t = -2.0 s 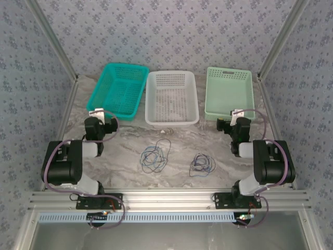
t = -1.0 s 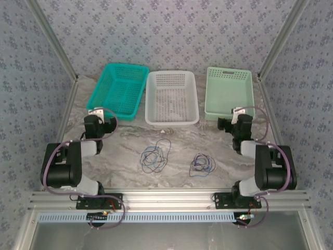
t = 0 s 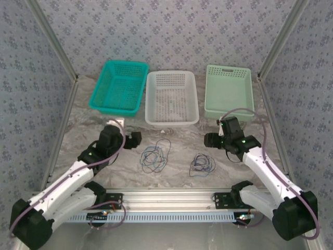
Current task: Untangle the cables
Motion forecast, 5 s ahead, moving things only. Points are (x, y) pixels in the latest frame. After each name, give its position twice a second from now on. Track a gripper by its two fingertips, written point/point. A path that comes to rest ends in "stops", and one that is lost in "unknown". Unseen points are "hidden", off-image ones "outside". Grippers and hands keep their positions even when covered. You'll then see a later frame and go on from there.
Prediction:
white cable: (202, 161) (202, 161) (201, 158) (201, 155) (198, 147) (196, 139) (198, 136) (202, 132) (206, 128) (209, 124) (219, 123)
purple cable: (202, 164) (202, 164) (202, 163) (202, 162) (200, 160) (198, 155) (199, 152) (200, 150) (201, 148) stops
blue cable: (202, 167) (202, 167) (202, 167) (202, 166) (201, 163) (198, 157) (200, 154) (201, 152) (202, 150) (204, 149) (204, 148)
black cable: (199, 165) (199, 165) (199, 165) (199, 164) (198, 162) (196, 157) (198, 156) hidden hidden hidden hidden
robot's left gripper: (121, 132)/(138, 132) (134, 135)/(150, 139) (135, 135)/(151, 139) (135, 134)/(151, 138) (151, 132)/(166, 139) (175, 135)/(187, 146) (180, 142)/(191, 154) (195, 141)/(206, 154) (202, 141)/(210, 149) (203, 146)/(207, 149) (202, 148)/(205, 151)
robot's right gripper: (207, 139)/(220, 140) (206, 153)/(217, 153) (206, 155)/(214, 155) (208, 147)/(208, 147) (203, 138)/(203, 138) (205, 130)/(205, 130) (207, 130)/(208, 130) (209, 129)/(209, 129) (210, 128)/(210, 128) (220, 120)/(221, 120) (238, 117)/(238, 117)

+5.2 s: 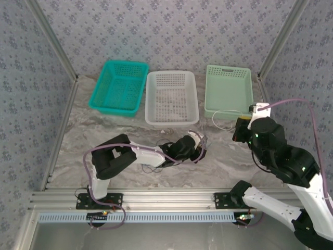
white cable: (225, 123) (237, 121) (248, 115) (231, 116) (235, 102) (236, 101) (236, 103) (235, 106) (233, 108) (230, 110) (230, 110)
robot's left gripper: (201, 148)/(205, 150) (199, 151)/(203, 153) (199, 151)/(205, 154) (197, 151)/(208, 157) (186, 149)/(202, 157) (190, 150)/(206, 159) stops
robot's right gripper: (240, 118)/(240, 118) (262, 110)/(262, 110) (270, 103)/(271, 103) (250, 102)/(251, 102) (256, 82)/(256, 82) (252, 67)/(252, 67) (237, 74)/(238, 74) (231, 103)/(239, 106) (227, 107)/(241, 113) (237, 112)/(238, 112) (232, 105)/(241, 107)

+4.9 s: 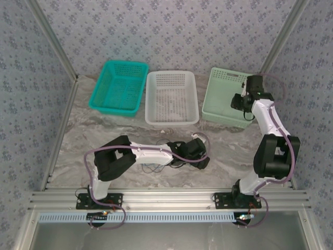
purple cable: hidden hidden hidden hidden (194, 153) (194, 153) (194, 153) (194, 150) (195, 144) (199, 137) (201, 133)
black cable: hidden hidden hidden hidden (193, 151) (193, 151) (193, 151) (193, 151) (193, 150) (197, 150) (199, 149)
robot's left gripper: (189, 151)/(205, 160) (189, 147)/(205, 156) (182, 145)/(197, 156) (175, 137)/(193, 144) (148, 135)/(166, 135) (143, 136)/(160, 136) (142, 137)/(159, 136) (143, 138)/(160, 137) (143, 139)/(161, 138) (156, 139)/(173, 142) (180, 134)/(196, 144)
robot's right gripper: (234, 104)/(241, 106) (223, 114)/(235, 117) (217, 129)/(228, 133) (202, 140)/(214, 140) (194, 150)/(204, 148) (191, 150)/(200, 148) (192, 151)/(201, 149) (195, 153)/(196, 153) (199, 139)/(199, 139) (204, 121)/(205, 121) (204, 112)/(204, 112)

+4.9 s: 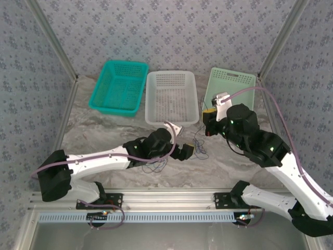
purple cable: (200, 133) (202, 132) (201, 131) (199, 128) (199, 126) (200, 126) (196, 123) (200, 119) (200, 116) (197, 123) (195, 124)
blue cable: (197, 153) (195, 152) (194, 152) (192, 151) (191, 151) (192, 151) (191, 152) (194, 154) (198, 159) (197, 158) (195, 157)
black cable: (199, 148) (199, 149) (198, 148) (197, 145) (196, 143) (194, 142) (193, 141) (202, 144) (204, 148) (200, 148) (196, 147)
robot's left gripper: (176, 137)/(192, 146) (200, 130)/(205, 134) (199, 125)/(199, 125) (200, 115)/(200, 115) (207, 114)/(207, 114) (213, 115)/(213, 115) (215, 107)/(215, 107) (207, 97)/(207, 97) (203, 94)/(203, 94) (196, 102)/(196, 102) (197, 102)/(197, 102)
robot's right gripper: (204, 112)/(205, 112) (205, 112)/(206, 112) (204, 123)/(222, 120) (199, 144)/(214, 140) (189, 141)/(202, 135) (188, 133)/(201, 128) (193, 135)/(204, 133) (204, 146)/(212, 146) (208, 150)/(214, 151) (207, 150)/(221, 153) (203, 146)/(218, 145)

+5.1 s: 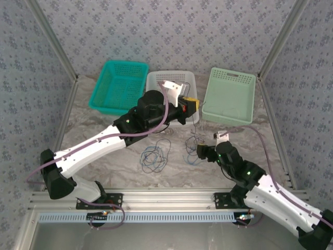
purple cable: (195, 124) (196, 126) (195, 128) (195, 115) (185, 90) (175, 81) (171, 90) (169, 100) (170, 107) stops
blue cable: (194, 157) (195, 157) (194, 157) (195, 160) (195, 163) stops
black cable: (195, 146) (195, 147) (192, 149) (192, 154) (194, 157) stops
robot's left gripper: (198, 102)/(198, 102) (203, 107)/(203, 107) (205, 110)/(205, 110) (201, 97)/(201, 97) (189, 75)/(189, 75) (180, 53)/(180, 53) (172, 64)/(172, 64) (166, 91)/(179, 90) (158, 94)/(173, 94) (152, 108)/(167, 109) (154, 119)/(169, 121)
robot's right gripper: (200, 145)/(216, 143) (191, 139)/(208, 136) (191, 132)/(205, 130) (197, 139)/(208, 139) (204, 148)/(216, 149) (203, 149)/(217, 151) (202, 149)/(215, 150) (202, 147)/(216, 148) (197, 151)/(210, 149) (194, 152)/(205, 149) (198, 148)/(200, 147)

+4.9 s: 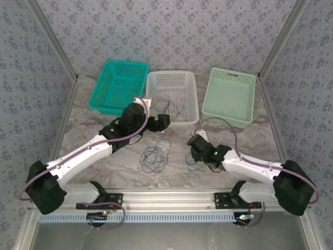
black cable: (195, 157) (196, 156) (196, 156) (196, 153) (196, 151) (196, 150) (198, 146) (198, 144) (199, 143) (199, 142) (201, 139)
robot's left gripper: (153, 115)/(168, 116) (164, 130)/(178, 133) (163, 132)/(178, 135) (165, 136)/(180, 138) (177, 146)/(190, 150) (183, 146)/(194, 149) (188, 147)/(198, 153) (191, 147)/(200, 154) (190, 145)/(200, 151) (194, 147)/(197, 149) (190, 147)/(190, 147)
robot's right gripper: (197, 149)/(200, 149) (198, 141)/(202, 141) (195, 150)/(203, 148) (198, 146)/(198, 146) (200, 140)/(200, 140) (202, 140)/(203, 140) (204, 139)/(204, 139) (203, 137)/(204, 137) (202, 134)/(203, 134) (202, 132)/(203, 132) (208, 127)/(208, 127)

